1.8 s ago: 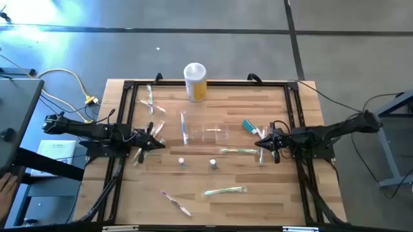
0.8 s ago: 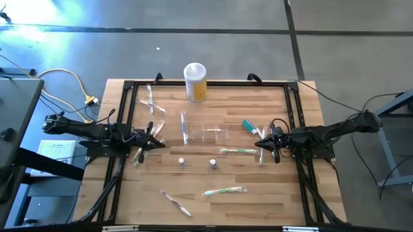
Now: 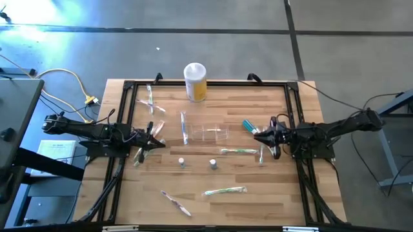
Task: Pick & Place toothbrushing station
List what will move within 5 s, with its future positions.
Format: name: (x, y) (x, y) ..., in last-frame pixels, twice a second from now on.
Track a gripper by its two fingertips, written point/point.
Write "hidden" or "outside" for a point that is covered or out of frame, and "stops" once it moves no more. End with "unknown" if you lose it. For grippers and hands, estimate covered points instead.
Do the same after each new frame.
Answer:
small teal toothpaste with white cap: (213, 164) (213, 164) (213, 164) (213, 164) (213, 164) (213, 165) (212, 165) (212, 165) (211, 147) (211, 129) hidden
robot's right gripper: (253, 138)/(253, 136) (233, 149)/(232, 140) (216, 155)/(216, 146) (213, 164)/(214, 153) (212, 166)/(213, 156) (213, 169)/(213, 159) (211, 168)/(211, 160) (211, 165)/(211, 162) (206, 145)/(206, 141) (208, 124)/(209, 121) (208, 127)/(209, 124)

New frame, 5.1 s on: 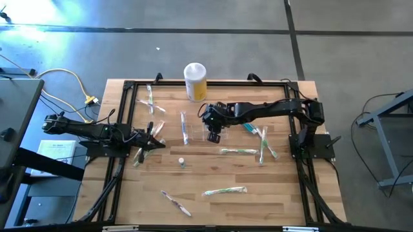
robot's right gripper: (208, 127)/(209, 124) (208, 130)/(209, 126) (208, 131)/(209, 128) (208, 133)/(210, 128) (208, 129)/(210, 123) (218, 129)/(220, 122) (235, 149)/(236, 141) (236, 150)/(237, 143) (235, 153)/(235, 146) (236, 152)/(236, 151) (235, 149)/(235, 149)

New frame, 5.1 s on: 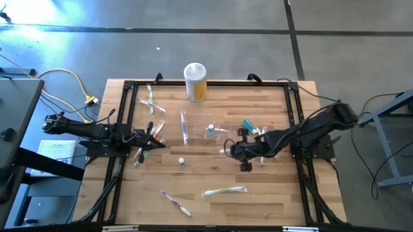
wrapped green toothbrush: (239, 151) (236, 140) (230, 121) (226, 118) (224, 118) (222, 121) stops
robot's right gripper: (233, 149)/(233, 149) (228, 140)/(228, 140) (230, 118)/(230, 117) (225, 113)/(226, 113) (224, 116)/(224, 115) (221, 118)/(221, 118) (221, 119)/(221, 119) (221, 120)/(221, 120) (220, 121)/(222, 118) (220, 124)/(222, 118) (225, 129)/(228, 122)

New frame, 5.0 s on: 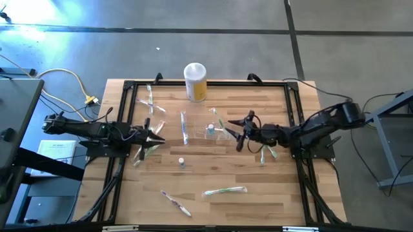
robot's left gripper: (165, 140)/(165, 143) (164, 127)/(165, 134) (159, 122)/(159, 129) (153, 110)/(152, 116) (160, 95)/(161, 100) (159, 96)/(160, 101) (160, 103)/(159, 108) (158, 104)/(158, 109) (156, 102)/(156, 107) (157, 105)/(157, 110) (158, 109)/(157, 109)
robot's right gripper: (225, 129)/(228, 122) (226, 136)/(228, 129) (226, 141)/(227, 134) (226, 147)/(226, 140) stops

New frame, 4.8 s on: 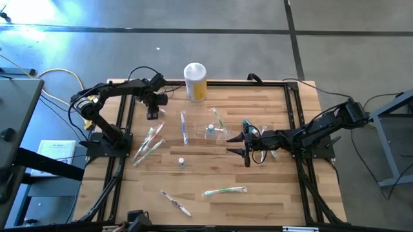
wrapped purple toothbrush: (152, 106) (152, 108) (156, 109) (162, 112) (177, 118) (191, 116) (197, 119) (199, 121) (200, 124) (198, 123) (197, 122)
robot's left gripper: (157, 106)/(157, 110) (158, 108)/(158, 108) (157, 107)/(157, 107) (172, 109)/(172, 110) (179, 115)/(179, 116) (194, 109)/(194, 109) (200, 113)/(200, 114) (201, 115)/(201, 117) (204, 117)/(204, 118) stops

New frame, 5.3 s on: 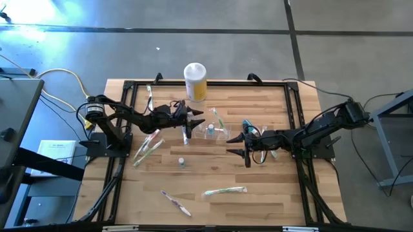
robot's left gripper: (204, 113)/(206, 120) (208, 107)/(210, 115) (206, 104)/(209, 112) (207, 104)/(209, 112) (206, 101)/(208, 109) (197, 111)/(198, 120) (182, 122)/(182, 130) stops
robot's right gripper: (226, 150)/(226, 143) (226, 150)/(226, 143) (227, 150)/(226, 143) (227, 150)/(226, 143) (227, 151)/(227, 143) (228, 151)/(228, 144) (230, 144)/(232, 137) (235, 137)/(237, 131) (244, 129)/(248, 124) (246, 126)/(252, 121) (248, 127)/(254, 122)

